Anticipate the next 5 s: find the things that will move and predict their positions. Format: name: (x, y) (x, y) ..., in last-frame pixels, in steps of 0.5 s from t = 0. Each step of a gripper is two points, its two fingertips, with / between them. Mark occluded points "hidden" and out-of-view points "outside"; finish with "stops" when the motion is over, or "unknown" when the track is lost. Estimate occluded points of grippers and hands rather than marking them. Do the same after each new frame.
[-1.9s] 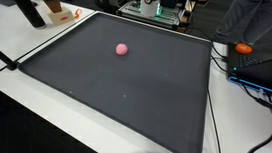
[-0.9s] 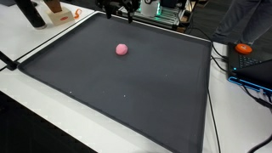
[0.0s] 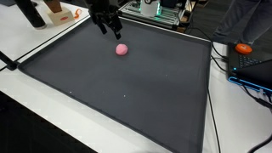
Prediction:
gripper: (105, 34)/(118, 39) (104, 34)/(112, 42) (106, 34)/(109, 43) (106, 37)/(108, 45) (106, 39)/(111, 47) (108, 42)/(119, 48) (116, 46)/(132, 49) (122, 51)/(140, 51) (127, 54)/(144, 49) (128, 55)/(142, 48) (124, 54)/(139, 47)

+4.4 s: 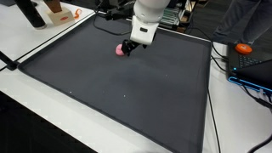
gripper: (128, 55)/(143, 48) (125, 55)/(140, 47) (117, 49)/(135, 45) (100, 34)/(121, 36) (101, 34)/(122, 36) (109, 38)/(126, 39) (112, 43)/(129, 45) (115, 46)/(129, 47) (120, 48)/(126, 49) (123, 49)/(124, 49) (123, 49)/(124, 49)

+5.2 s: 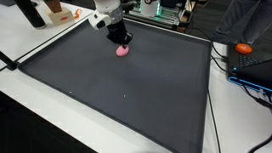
gripper: (123, 49)/(124, 49) (121, 48)/(126, 49) (117, 47)/(130, 48) (111, 47)/(128, 48) (113, 48)/(132, 47) (119, 55)/(136, 51) (118, 58)/(135, 53) (119, 57)/(135, 51) (121, 58)/(137, 51) (120, 57)/(136, 52) (113, 54)/(131, 53)

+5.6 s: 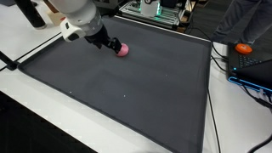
gripper: (100, 48)/(117, 52) (100, 43)/(111, 50) (102, 40)/(107, 49) (108, 38)/(108, 47) (113, 36)/(111, 44) (114, 36)/(111, 44) (114, 36)/(111, 44) (115, 36)/(112, 45) (113, 38)/(113, 47) (113, 43)/(119, 52) (113, 49)/(125, 57)

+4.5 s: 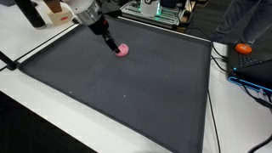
gripper: (113, 42)/(118, 52) (113, 49)/(125, 57) (114, 52)/(130, 55) (114, 51)/(133, 49) (112, 47)/(133, 43) (110, 47)/(130, 48) (109, 44)/(124, 50) (117, 41)/(126, 50) (120, 41)/(126, 52) (122, 44)/(125, 52) (123, 48)/(124, 50)

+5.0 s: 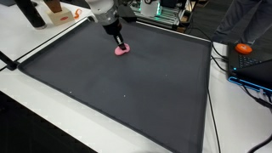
gripper: (123, 48)/(124, 50) (123, 48)/(124, 49) (123, 48)/(124, 50) (123, 44)/(127, 52) (123, 39)/(127, 50) (116, 39)/(117, 49) (111, 39)/(108, 49) (110, 39)/(105, 49) (109, 40)/(105, 49) (110, 41)/(106, 51) (109, 43)/(108, 54)

